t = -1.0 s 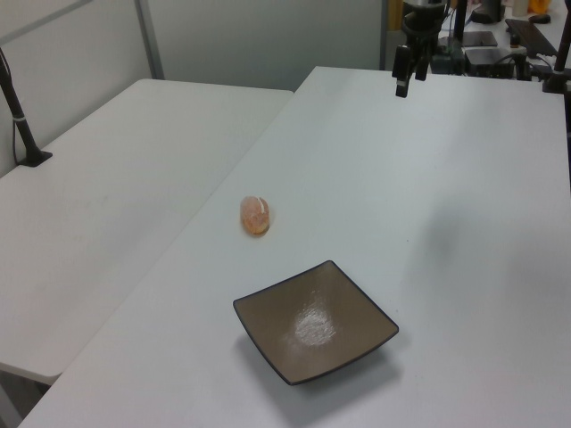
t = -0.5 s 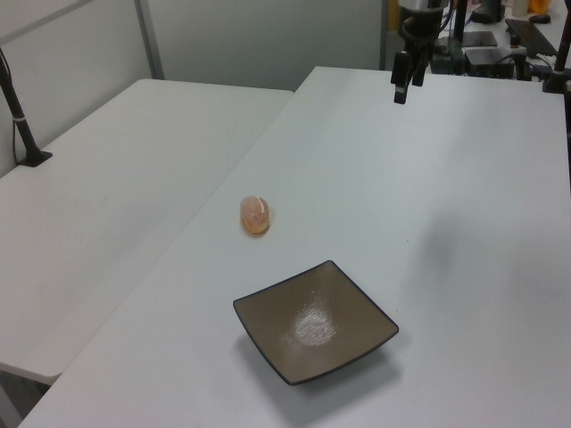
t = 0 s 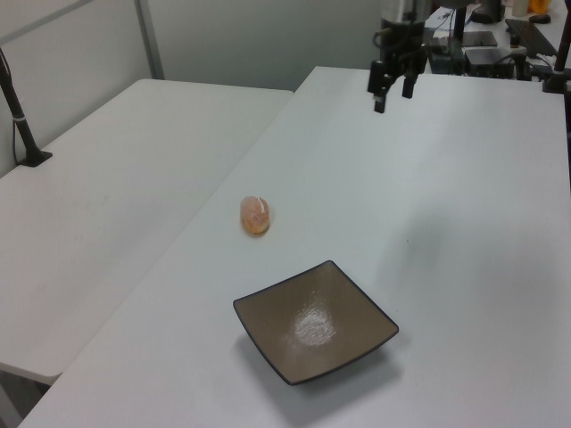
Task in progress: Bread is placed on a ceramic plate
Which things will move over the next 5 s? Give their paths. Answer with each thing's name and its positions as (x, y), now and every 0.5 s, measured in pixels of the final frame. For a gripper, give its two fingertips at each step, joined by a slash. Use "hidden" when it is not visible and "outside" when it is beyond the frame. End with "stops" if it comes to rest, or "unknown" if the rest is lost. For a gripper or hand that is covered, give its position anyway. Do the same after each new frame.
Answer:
bread roll: (255, 216) (255, 216) (255, 216) (255, 216) (255, 216) (255, 216) (255, 216) (257, 214) (251, 205) (251, 204) (269, 243)
gripper: (405, 99)/(379, 112) (352, 114)/(316, 115) (323, 129)/(286, 125) (295, 170)/(259, 165) (284, 191)/(249, 187) (280, 204)/(245, 200) (275, 210)/(242, 207) (264, 216)/(247, 216) (257, 207)/(242, 206) (252, 192)/(236, 191) (275, 239)/(259, 242)

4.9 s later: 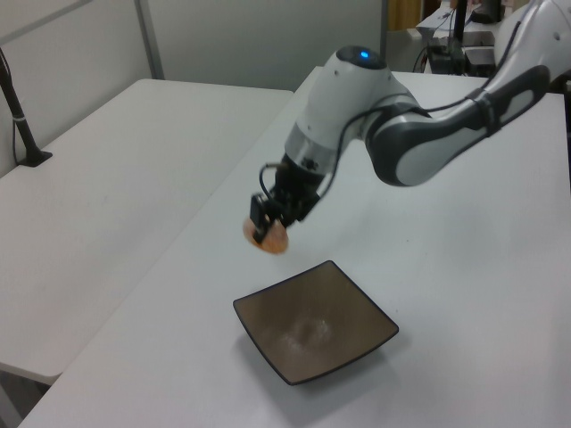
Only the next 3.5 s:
bread roll: (266, 235) (292, 299) (304, 324) stops
gripper: (272, 232)/(255, 234) (300, 297)/(283, 305) (319, 305)/(287, 324) (317, 289)/(282, 307) (344, 225)/(316, 250) (405, 167)/(394, 196) (414, 106)/(398, 126) (418, 95)/(402, 113)

